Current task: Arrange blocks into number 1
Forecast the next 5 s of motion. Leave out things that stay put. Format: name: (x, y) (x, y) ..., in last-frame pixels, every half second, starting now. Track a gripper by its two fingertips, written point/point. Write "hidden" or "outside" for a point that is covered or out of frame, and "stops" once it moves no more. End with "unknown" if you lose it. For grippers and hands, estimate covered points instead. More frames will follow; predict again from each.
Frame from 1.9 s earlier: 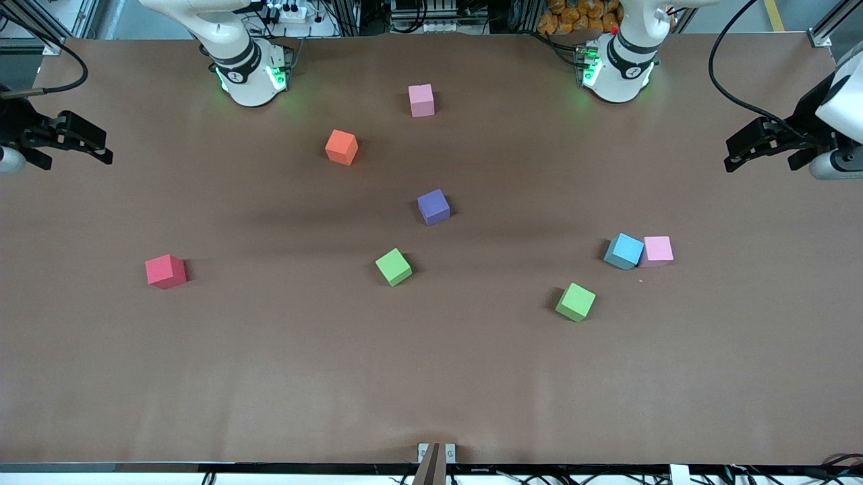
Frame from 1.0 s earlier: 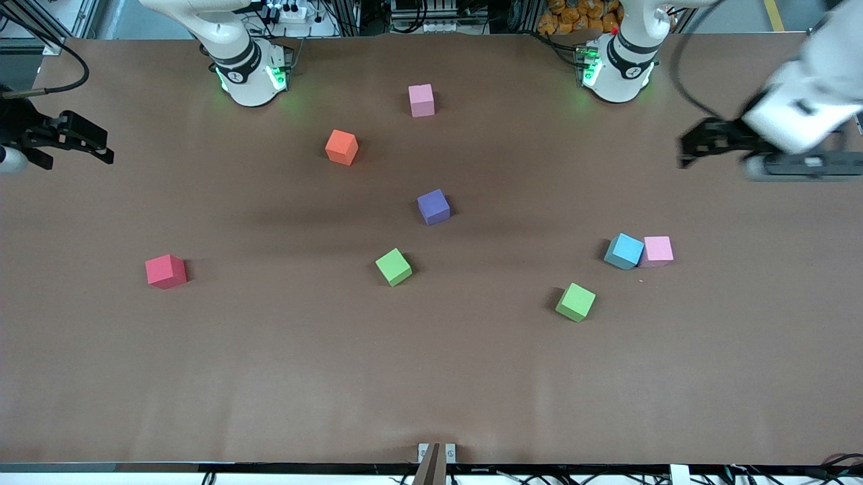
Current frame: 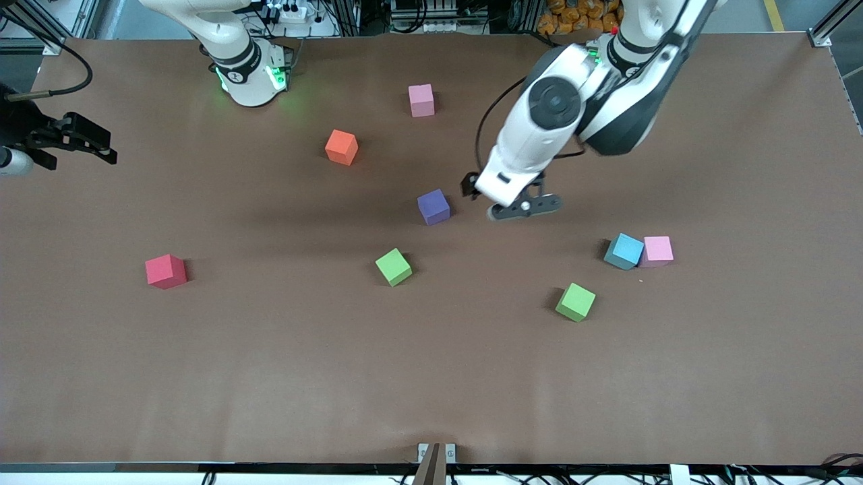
purple block: (433, 206) hidden hidden hidden hidden (425, 162) (424, 149) (424, 137) (425, 130) stops
robot's left gripper: (472, 198)/(512, 191) (428, 208)/(461, 195) (416, 215)/(446, 200) (418, 214)/(442, 203) (416, 203)/(438, 198) (412, 166)/(433, 163) (410, 146)/(431, 145) (410, 132)/(430, 132) (411, 127)/(431, 127) stops
robot's right gripper: (58, 164)/(114, 159) (59, 164)/(114, 159) (59, 164)/(114, 159) (59, 164)/(114, 159) (60, 164)/(115, 158) (59, 162)/(113, 157) (49, 182)/(97, 184) (95, 213)/(136, 215) (122, 225)/(159, 221) (126, 249)/(162, 244) (123, 270)/(161, 263)

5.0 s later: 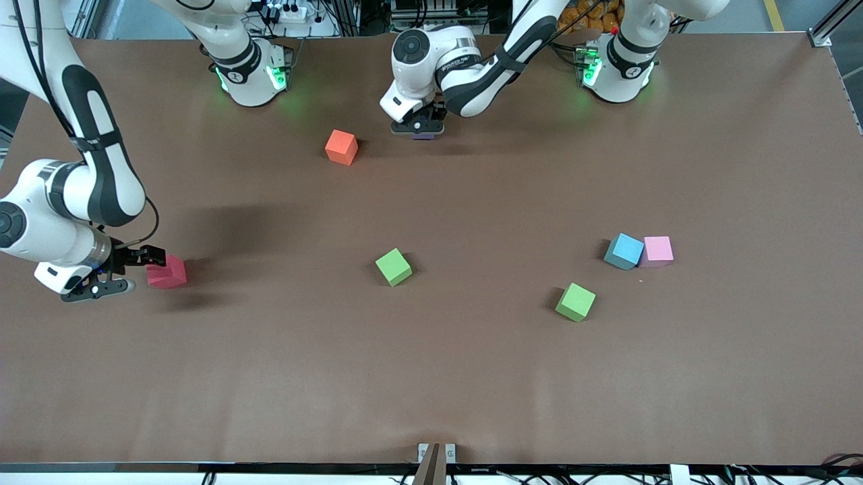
red block: (166, 271) (166, 271) (166, 271) (170, 271) (197, 273) (275, 259) (363, 212) (392, 188) (417, 165) (430, 151) (429, 147)
robot's left gripper: (409, 123)/(429, 123) (410, 121)/(430, 121) (398, 125)/(431, 123) (407, 161)/(442, 156) (490, 237)/(530, 229) (576, 283)/(619, 290) (568, 289)/(607, 302) (571, 289)/(607, 305) (566, 287)/(601, 303) (562, 290)/(596, 305) (561, 293)/(594, 308)
robot's right gripper: (123, 270)/(161, 263) (138, 274)/(174, 266) (143, 272)/(177, 265) (152, 271)/(172, 266) (185, 271)/(205, 268) (261, 254)/(282, 254) (353, 208)/(374, 210) (410, 164)/(430, 166) (421, 147)/(440, 149) (421, 144)/(438, 147) (420, 138)/(437, 141)

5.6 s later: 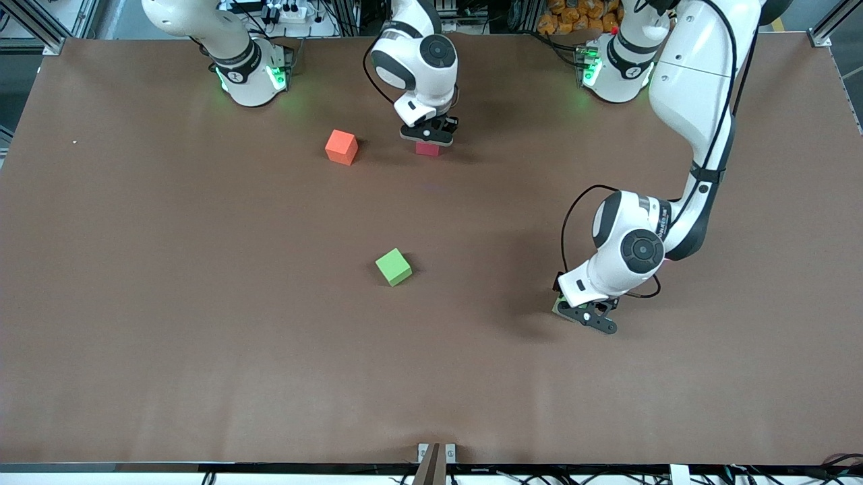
green block: (570, 302) (570, 302) (570, 302) (558, 300) (520, 286) (479, 256) hidden hidden (422, 171) stops
robot's left gripper: (562, 297)/(584, 306) (562, 297)/(583, 306) (562, 297)/(583, 306) (557, 298)/(579, 305) (509, 282)/(532, 284) (445, 231)/(466, 228) (415, 188)/(436, 186) (409, 168)/(430, 167) (410, 168)/(431, 167) (409, 164)/(429, 163) (410, 161)/(431, 160)
robot's right gripper: (420, 135)/(437, 138) (417, 136)/(434, 139) (412, 133)/(438, 139) (393, 139)/(425, 153) (333, 175)/(366, 189) (270, 214)/(306, 225) (279, 233)/(315, 244) (295, 245)/(324, 268) (335, 250)/(354, 281) (365, 255)/(381, 286) (381, 250)/(397, 281)

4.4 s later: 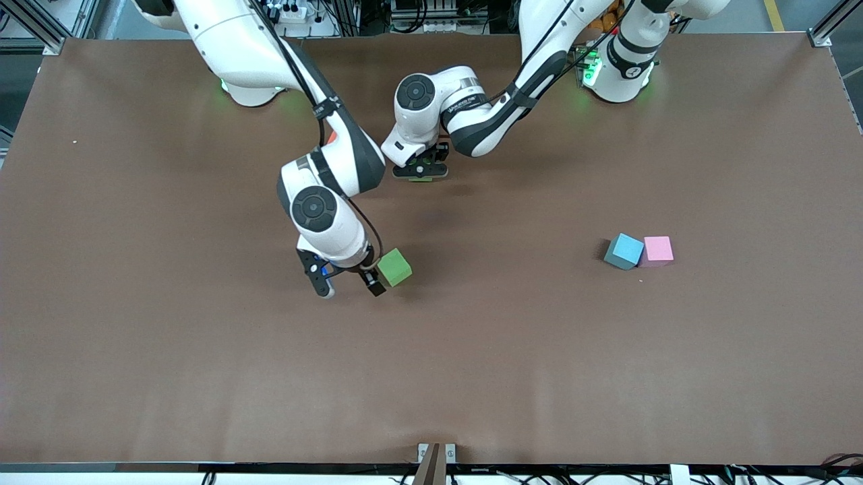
green block: (394, 267) (394, 267) (395, 268) (393, 266) (388, 261) (383, 256) (419, 221) (418, 208) (421, 188) (423, 181) (425, 176)
robot's left gripper: (409, 164)/(429, 163) (410, 161)/(430, 160) (405, 160)/(435, 159) (399, 163)/(432, 159) (413, 171)/(451, 164) (480, 204)/(521, 195) (562, 247)/(602, 235) (609, 265)/(651, 256) (667, 270)/(714, 258) (701, 249)/(752, 235) (699, 248)/(750, 236)
robot's right gripper: (361, 256)/(378, 287) (380, 252)/(396, 282) (384, 248)/(400, 278) (387, 261)/(398, 280) (359, 267)/(375, 284) (368, 252)/(387, 265) (415, 211)/(438, 217) (403, 208)/(426, 210) (410, 193)/(431, 194) (412, 176)/(434, 177) (408, 175)/(441, 177)

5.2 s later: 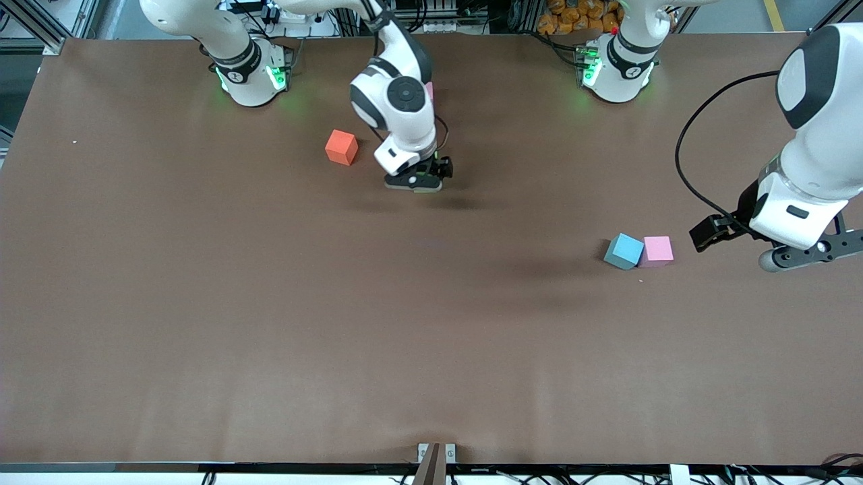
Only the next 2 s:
robot's left gripper: (700, 248)/(751, 235) (727, 210)/(782, 196) (756, 179)/(814, 169) (739, 171)/(799, 166) (728, 168)/(788, 164)
robot's right gripper: (405, 180)/(439, 182) (341, 222)/(377, 226) (213, 269)/(250, 269) (140, 263)/(180, 262) (128, 235)/(171, 233)

